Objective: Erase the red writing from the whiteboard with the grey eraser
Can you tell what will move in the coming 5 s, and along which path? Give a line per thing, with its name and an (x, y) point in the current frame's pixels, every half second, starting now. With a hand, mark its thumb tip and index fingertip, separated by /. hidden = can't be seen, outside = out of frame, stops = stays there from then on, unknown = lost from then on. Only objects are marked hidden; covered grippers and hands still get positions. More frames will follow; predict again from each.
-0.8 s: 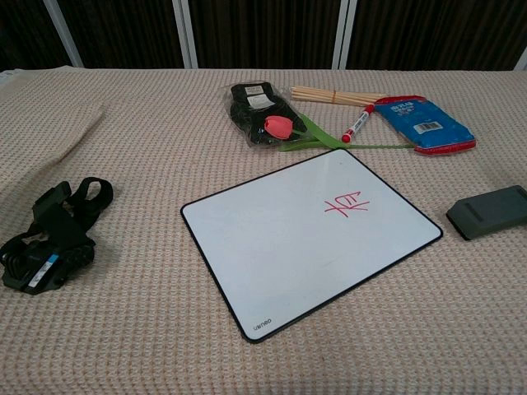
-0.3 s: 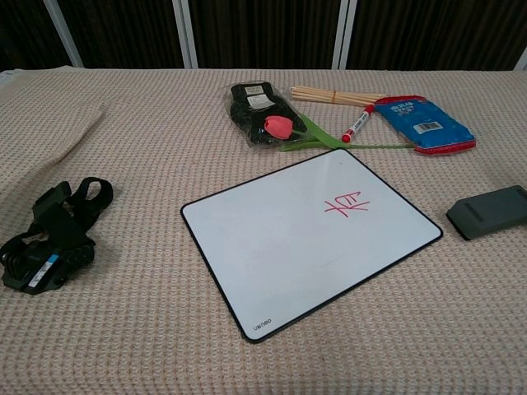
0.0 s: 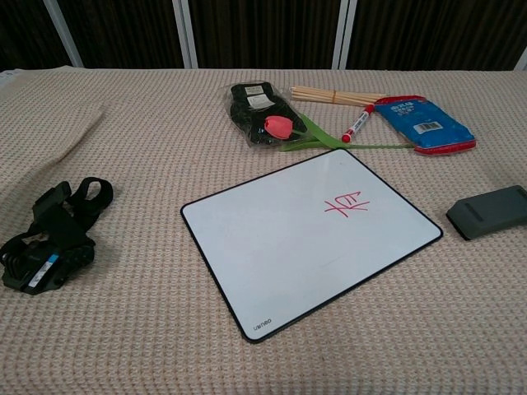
grey eraser: (492, 211) (492, 211) (492, 211) (492, 211) (492, 211) (491, 211) (487, 207) (436, 191) (366, 180) (334, 184) (341, 202)
right robot hand: outside outside outside (525, 225)/(487, 156) (521, 225)/(473, 167) (508, 223)/(469, 187) (500, 220)/(469, 192) (448, 202)/(420, 176) (374, 190)/(350, 166) (341, 195)/(319, 170) (349, 214)/(324, 187)

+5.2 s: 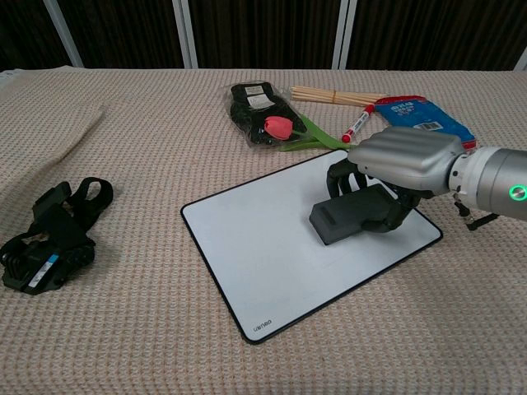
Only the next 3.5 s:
grey eraser: (353, 213) (357, 200) (352, 173) (380, 196) (442, 181) (493, 169) (502, 184) (504, 186)
right robot hand: (363, 225)/(335, 198) (364, 213)/(338, 186) (357, 184)/(337, 159) (387, 210)/(361, 182) (453, 193)/(422, 166) (509, 180)/(475, 154) (522, 184)/(481, 144) (525, 169)/(478, 109)

